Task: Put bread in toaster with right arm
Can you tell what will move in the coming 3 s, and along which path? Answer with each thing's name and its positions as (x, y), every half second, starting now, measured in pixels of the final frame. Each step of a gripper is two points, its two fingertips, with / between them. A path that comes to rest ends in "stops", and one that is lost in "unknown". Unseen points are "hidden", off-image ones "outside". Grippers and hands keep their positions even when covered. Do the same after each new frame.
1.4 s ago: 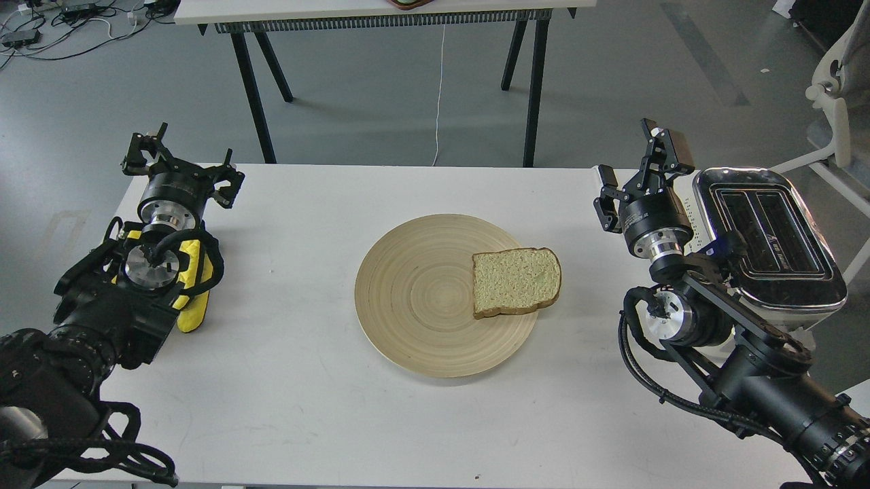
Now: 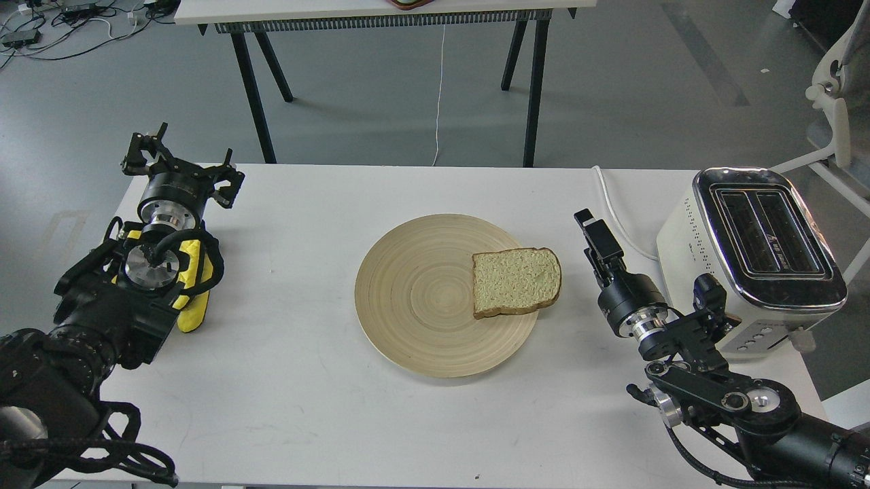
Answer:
slice of bread: (515, 281) (515, 281) (515, 281) (511, 280) (529, 246) (532, 248) (522, 274)
round wooden plate: (447, 295) (447, 295) (447, 295) (441, 296) (464, 279) (465, 279) (457, 290)
robot's right gripper: (582, 214)/(591, 246) (565, 248)/(579, 277) (539, 267)/(546, 279) (538, 284)/(539, 285) (556, 254)/(557, 255) (564, 248)/(565, 249) (549, 271)/(556, 283)

